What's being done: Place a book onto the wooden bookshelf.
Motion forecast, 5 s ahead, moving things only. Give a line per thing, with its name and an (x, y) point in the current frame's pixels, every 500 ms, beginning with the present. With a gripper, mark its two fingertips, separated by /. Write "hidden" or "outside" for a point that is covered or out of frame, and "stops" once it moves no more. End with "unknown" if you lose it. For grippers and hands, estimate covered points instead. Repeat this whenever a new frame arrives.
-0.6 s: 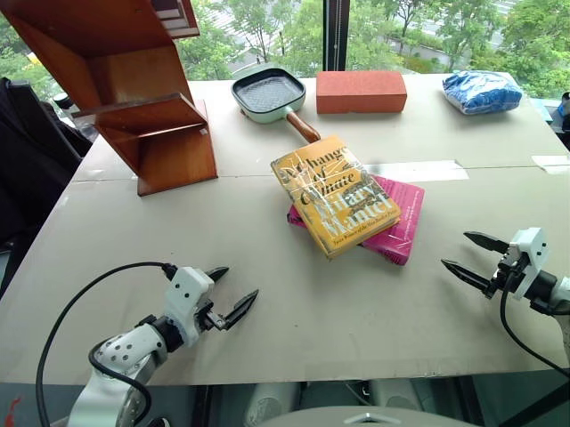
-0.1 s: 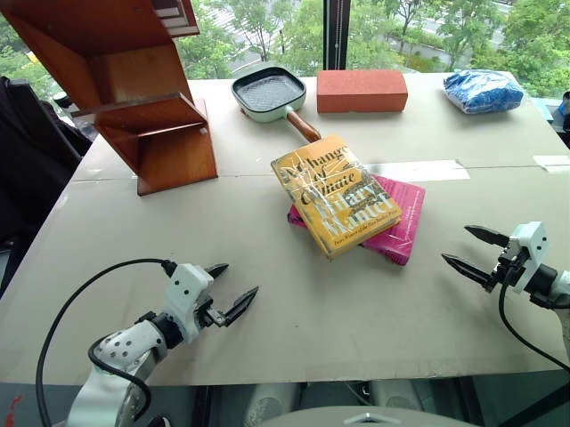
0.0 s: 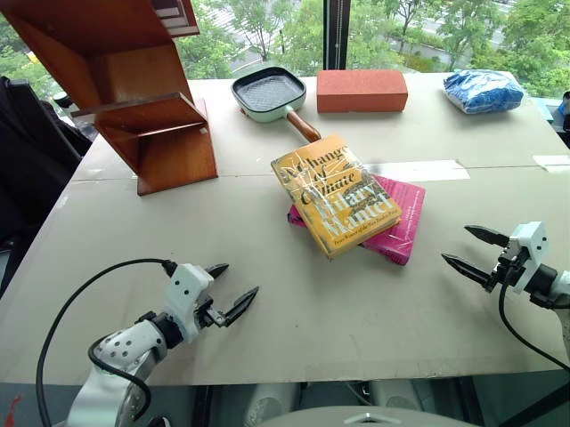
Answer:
yellow hardcover book: (335, 194) (326, 196) (318, 198) (308, 203) (305, 209) (312, 208) (317, 204) (271, 88) (190, 54) (142, 82) (121, 84)
left gripper: (229, 264)/(259, 286) (230, 247)/(255, 273) (230, 230)/(252, 261) (231, 216)/(249, 251) (263, 236)/(269, 256) (298, 239)/(294, 249) (315, 222)/(310, 233) (249, 101)/(254, 111) (160, 56)/(167, 66) (111, 77)/(115, 88) (81, 74)/(85, 87)
right gripper: (464, 227)/(441, 254) (419, 204)/(404, 224) (374, 182)/(368, 193) (335, 166)/(336, 171) (364, 168)/(359, 179) (390, 180)/(379, 207) (398, 196)/(382, 238) (408, 143)/(394, 185) (410, 92)/(392, 132) (409, 78)/(387, 117) (411, 77)/(385, 116)

